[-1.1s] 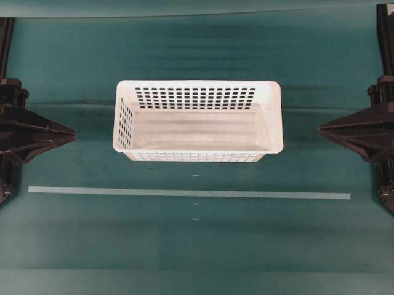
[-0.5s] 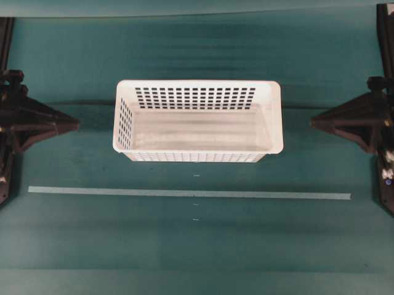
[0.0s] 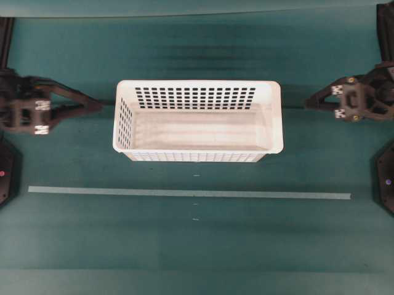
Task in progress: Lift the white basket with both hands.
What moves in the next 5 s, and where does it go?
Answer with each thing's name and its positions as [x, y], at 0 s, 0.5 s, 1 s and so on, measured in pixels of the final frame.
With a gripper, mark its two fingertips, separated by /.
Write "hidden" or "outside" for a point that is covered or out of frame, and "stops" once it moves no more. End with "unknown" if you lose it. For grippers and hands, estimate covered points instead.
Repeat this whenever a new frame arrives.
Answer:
robot's left gripper: [105, 105]/[105, 105] [113, 107]/[113, 107] [115, 114]/[115, 114] [118, 112]/[119, 112] [101, 111]/[138, 113] [106, 117]/[143, 119] [119, 125]/[156, 128] [121, 128]/[156, 130] [140, 128]/[144, 129] stops
robot's right gripper: [305, 103]/[305, 103] [299, 110]/[299, 110] [286, 107]/[286, 107] [283, 99]/[290, 98] [261, 103]/[300, 102] [255, 106]/[294, 109] [246, 125]/[283, 127] [246, 124]/[282, 127] [259, 127]/[266, 127] stops

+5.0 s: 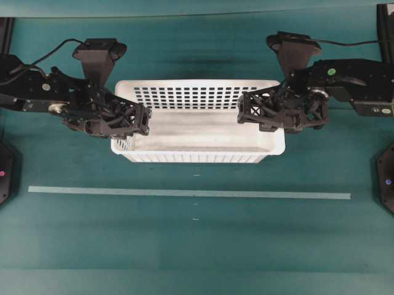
white perforated basket: [198, 120] [198, 140] [197, 158] [197, 169] [198, 176] [198, 179] [197, 180] [197, 181] [197, 181] [197, 182] [195, 178]
robot's left gripper: [140, 130]/[143, 131] [139, 152]/[142, 153] [135, 167]/[139, 168] [136, 178]/[139, 179] [136, 186]/[140, 186] [136, 189]/[140, 189] [136, 190]/[139, 191] [130, 190]/[148, 194] [121, 188]/[156, 196] [105, 179]/[136, 188] [86, 156]/[97, 171]
robot's right gripper: [258, 127]/[264, 127] [256, 144]/[263, 145] [258, 168]/[265, 168] [261, 179]/[267, 179] [260, 185]/[267, 185] [260, 189]/[267, 189] [260, 190]/[266, 190] [254, 191]/[271, 190] [239, 188]/[277, 187] [248, 173]/[285, 169] [240, 156]/[264, 137]

